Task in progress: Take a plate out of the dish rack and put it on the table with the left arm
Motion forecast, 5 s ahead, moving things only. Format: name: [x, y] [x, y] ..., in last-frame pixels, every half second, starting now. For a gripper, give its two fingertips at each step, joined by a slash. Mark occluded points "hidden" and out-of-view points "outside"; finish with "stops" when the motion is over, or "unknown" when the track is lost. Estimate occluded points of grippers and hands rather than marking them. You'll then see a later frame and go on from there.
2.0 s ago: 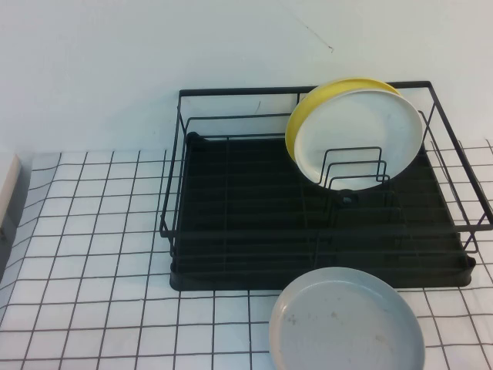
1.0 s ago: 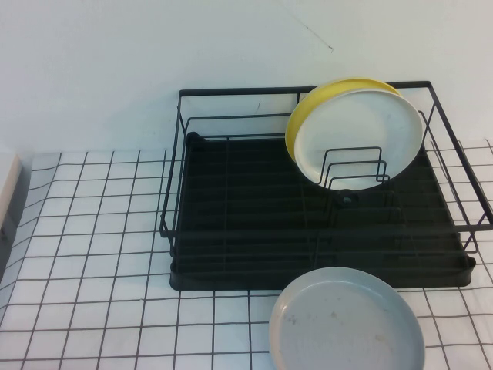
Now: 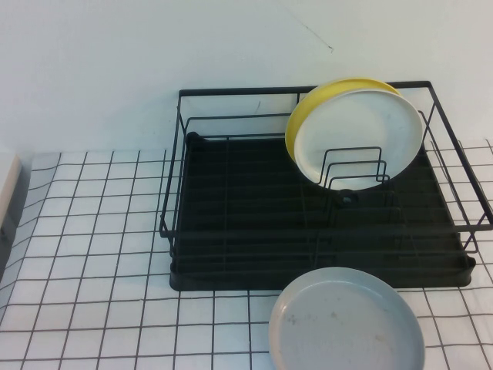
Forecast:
robot's left gripper: outside outside outside [221, 97]/[221, 97] [275, 85]/[295, 102] [289, 74]/[305, 87] [312, 78]/[325, 92] [314, 81]/[325, 93] [319, 83]/[320, 84] [317, 87]/[319, 90] [312, 85]/[322, 97]

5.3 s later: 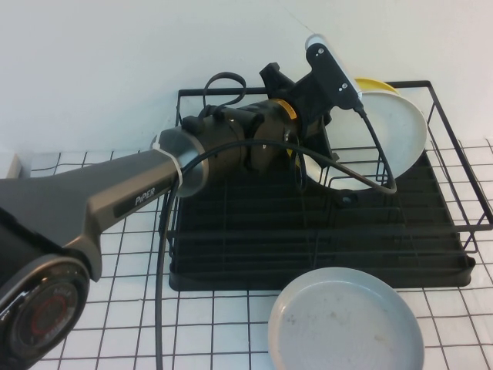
white plate: [363, 141] [370, 103] [356, 99] [340, 190] [342, 290] [334, 305] [326, 318] [331, 333] [344, 337] stops
robot's left gripper: [316, 88]/[317, 89] [317, 36]/[318, 37] outside [278, 79]/[278, 79] [259, 210]/[260, 210] [254, 246]/[254, 246] [251, 268]/[252, 268] [266, 272]/[267, 272] [281, 270]/[281, 270] [286, 266]/[287, 267] [281, 258]/[304, 269]

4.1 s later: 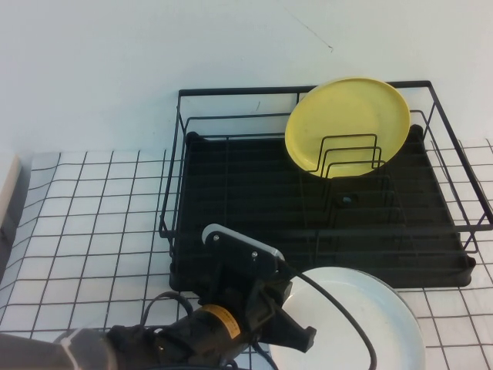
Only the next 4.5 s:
robot's left gripper: [285, 268]/[285, 268] [285, 266]/[289, 267] [281, 258]/[303, 269] [284, 245]/[284, 246] [259, 188]/[259, 189] [254, 193]/[254, 193] [120, 255]/[120, 256] outside outside [11, 367]/[11, 367]

